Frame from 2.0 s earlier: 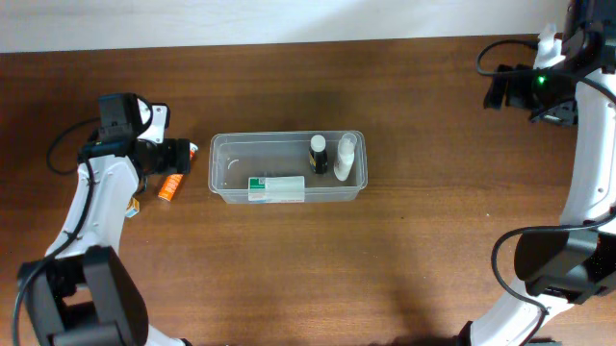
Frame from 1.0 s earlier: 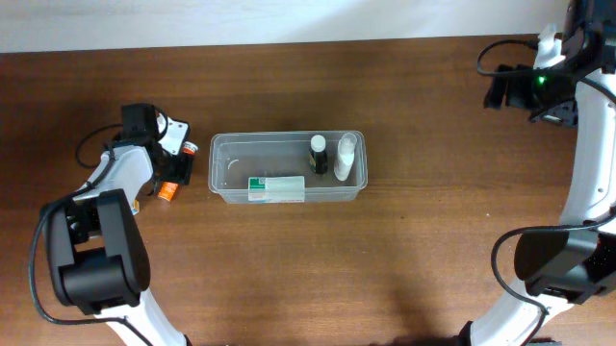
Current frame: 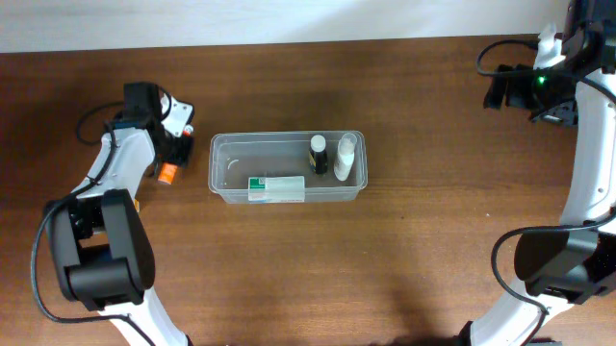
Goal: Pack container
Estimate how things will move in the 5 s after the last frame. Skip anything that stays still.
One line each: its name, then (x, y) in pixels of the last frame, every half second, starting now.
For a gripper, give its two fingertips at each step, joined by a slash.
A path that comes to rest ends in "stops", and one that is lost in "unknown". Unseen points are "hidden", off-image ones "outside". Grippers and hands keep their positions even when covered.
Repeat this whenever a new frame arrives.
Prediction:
orange tube with white cap: (176, 155) (198, 126) (234, 136) (258, 155) (266, 155) (267, 161) (269, 152) (269, 146) stops
white and green box: (276, 189) (276, 189) (276, 189) (276, 189) (276, 189) (276, 189) (274, 181) stops
robot's left gripper: (176, 150)/(185, 153) (188, 112)/(198, 117) (243, 126)/(249, 136) (267, 149)/(270, 158) (273, 152)/(274, 161) (280, 144)/(283, 166) (270, 121)/(281, 146) (203, 113)/(240, 134) (105, 179)/(146, 167) (102, 205)/(142, 186) (125, 209)/(149, 197)

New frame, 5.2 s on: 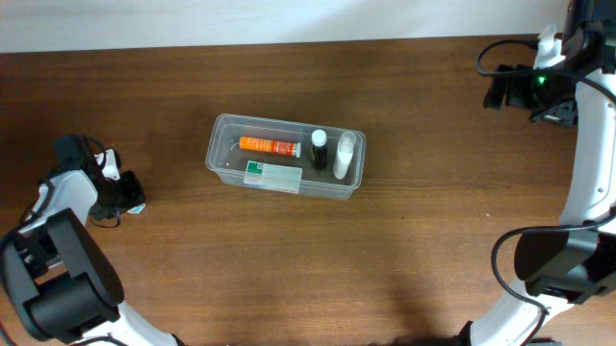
small jar with gold lid: (133, 202) (139, 183) (193, 111) (230, 138) (238, 150) (239, 159) (240, 168) (240, 168) (240, 168) (240, 170) (241, 179)
robot's left gripper: (131, 205)/(145, 198) (138, 189)/(151, 183) (186, 105)/(202, 107) (241, 130)/(255, 137) (236, 149)/(250, 155) (235, 150)/(249, 155) (232, 150)/(251, 157) (228, 127)/(248, 135) (200, 79)/(227, 87) (228, 98)/(248, 104) (233, 118)/(250, 123)

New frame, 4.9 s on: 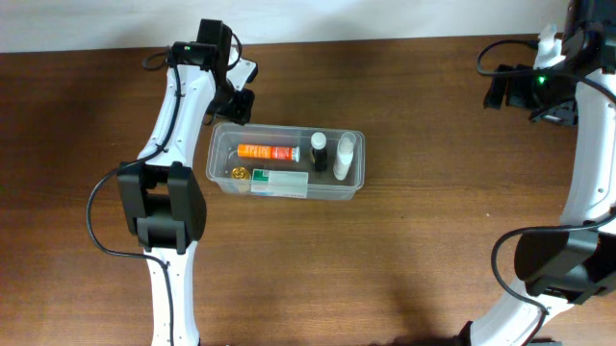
robot's left gripper: (234, 114)/(251, 119) (236, 120)/(253, 126) (235, 120)/(254, 125) (179, 70)/(228, 79) (138, 85)/(201, 93) (113, 190)/(179, 186) (113, 291)/(175, 271) (110, 277)/(172, 256) (137, 231)/(191, 217) (146, 224)/(198, 215) (138, 230)/(189, 219)

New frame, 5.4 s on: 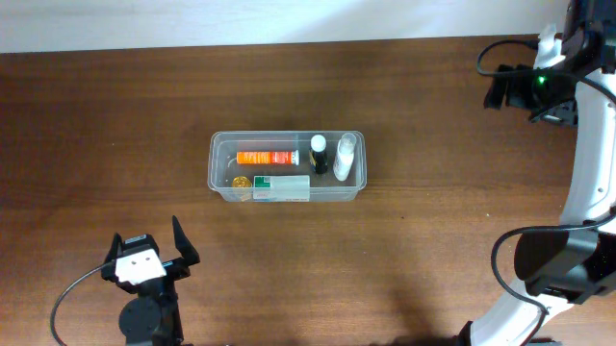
robot's right gripper: (486, 101)/(535, 114) (486, 101)/(535, 114) (486, 101)/(535, 114) (476, 94)/(529, 103) (467, 30)/(541, 22) (445, 153)/(508, 139) (417, 206)/(468, 189) (409, 218)/(456, 202) stops

